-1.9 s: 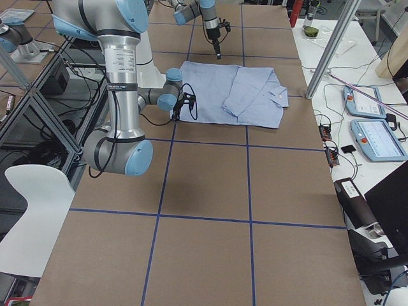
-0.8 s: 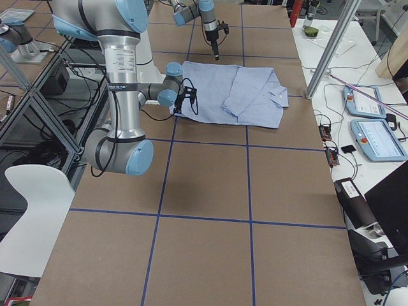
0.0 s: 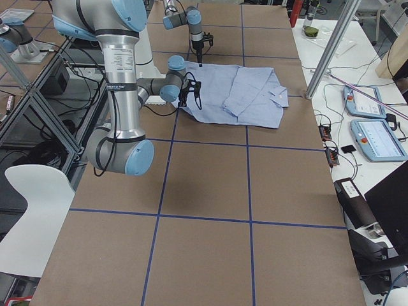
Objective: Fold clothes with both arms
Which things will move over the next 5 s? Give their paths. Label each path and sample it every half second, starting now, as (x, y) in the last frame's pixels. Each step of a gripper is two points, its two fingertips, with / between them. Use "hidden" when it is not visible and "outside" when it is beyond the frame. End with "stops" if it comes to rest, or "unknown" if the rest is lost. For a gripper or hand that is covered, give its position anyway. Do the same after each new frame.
robot's left gripper: (201, 59)/(201, 66) (199, 57)/(198, 64) (195, 58)/(194, 65) (194, 59)/(193, 66) (194, 60)/(193, 66) stops

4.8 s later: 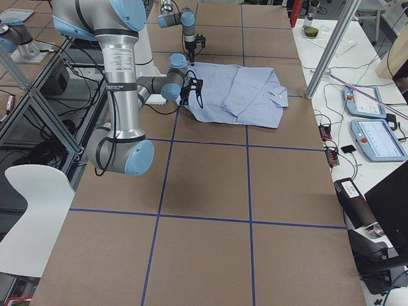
robot's left gripper: (193, 63)/(193, 65) (193, 62)/(193, 63) (190, 59)/(190, 59) (192, 58)/(192, 58) (194, 57)/(194, 57) (196, 57)/(196, 57) (198, 56)/(198, 56) (201, 55)/(201, 55) (201, 54)/(201, 54) (198, 49)/(198, 49) (193, 47)/(193, 47)
robot's right gripper: (187, 104)/(187, 105) (187, 104)/(187, 104) (189, 103)/(189, 103) (192, 103)/(192, 103) (194, 103)/(194, 104) (197, 102)/(197, 102) (197, 102)/(197, 102) (199, 101)/(198, 102) (199, 100)/(199, 100) (196, 96)/(196, 96) (188, 90)/(187, 90)

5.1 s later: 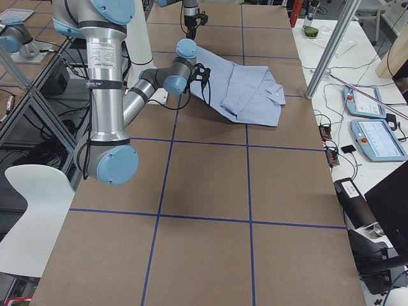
light blue shirt: (232, 89) (224, 88) (217, 88) (217, 90) (219, 90) (223, 91) (226, 92) (228, 92) (229, 92) stops
robot's left gripper: (192, 47)/(192, 47) (184, 47)/(184, 47) (173, 43)/(173, 43) (174, 47)/(174, 47) (183, 49)/(183, 49) (193, 51)/(193, 51) (204, 51)/(204, 51) (213, 49)/(213, 49) (217, 50)/(217, 51) (224, 48)/(224, 48) (230, 54)/(230, 54)
robot's right gripper: (187, 89)/(186, 90) (179, 86)/(179, 87) (174, 84)/(174, 85) (178, 87)/(178, 87) (189, 90)/(189, 90) (200, 93)/(200, 93) (214, 93)/(214, 93) (222, 95)/(222, 95) (229, 94)/(229, 94) (233, 94)/(233, 94) (239, 97)/(239, 97)

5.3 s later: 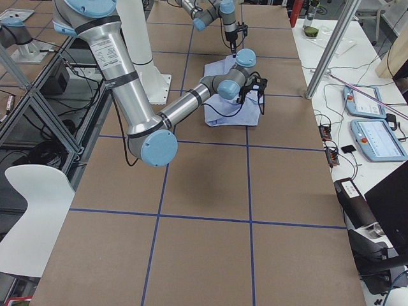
robot's left gripper: (235, 57)/(235, 57) (237, 59)/(237, 59) (237, 60)/(237, 60) (238, 61)/(238, 61) (238, 60)/(238, 61) (239, 50)/(239, 56) (236, 44)/(237, 51) stops
robot's right gripper: (242, 101)/(242, 101) (246, 105)/(246, 105) (248, 105)/(248, 106) (250, 107)/(250, 107) (251, 108)/(251, 108) (249, 100)/(246, 110) (230, 103)/(227, 117) (218, 113)/(214, 125) (214, 113)/(211, 125) (214, 117)/(213, 121) (215, 116)/(214, 120)

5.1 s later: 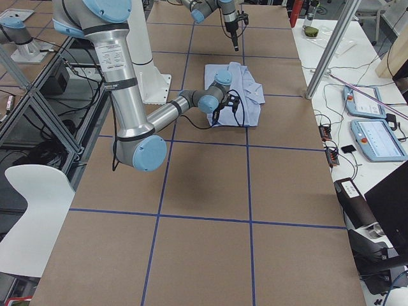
light blue shirt: (233, 95) (229, 97) (225, 100) (218, 104) (206, 111) (200, 114) (195, 117) stops
robot's left gripper: (236, 44)/(237, 51) (236, 44)/(237, 51) (236, 44)/(237, 51) (236, 44)/(237, 51) (235, 46)/(236, 53) (232, 49)/(233, 56) (229, 49)/(229, 56) (209, 60)/(210, 66) (186, 70)/(190, 76) (185, 72)/(189, 79) (187, 74)/(191, 81)
robot's right gripper: (215, 116)/(214, 120) (214, 116)/(214, 116) (205, 116)/(205, 116) (185, 117)/(185, 117) (165, 124)/(165, 124) (155, 131)/(155, 131) (163, 118)/(160, 124) (188, 94)/(182, 108) (204, 82)/(199, 97) (208, 79)/(203, 94) (208, 79)/(203, 94)

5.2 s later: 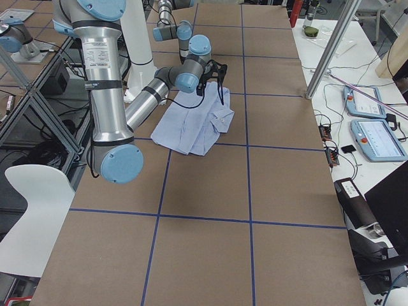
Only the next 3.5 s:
light blue shirt: (194, 117) (194, 117) (194, 117) (195, 116) (197, 114) (200, 112) (205, 109) (217, 103)
robot's left gripper: (188, 76)/(192, 83) (188, 78)/(192, 84) (188, 78)/(192, 84) (189, 79)/(192, 84) (189, 78)/(189, 78) (196, 74)/(196, 74) (221, 72)/(221, 72) (247, 74)/(247, 74)

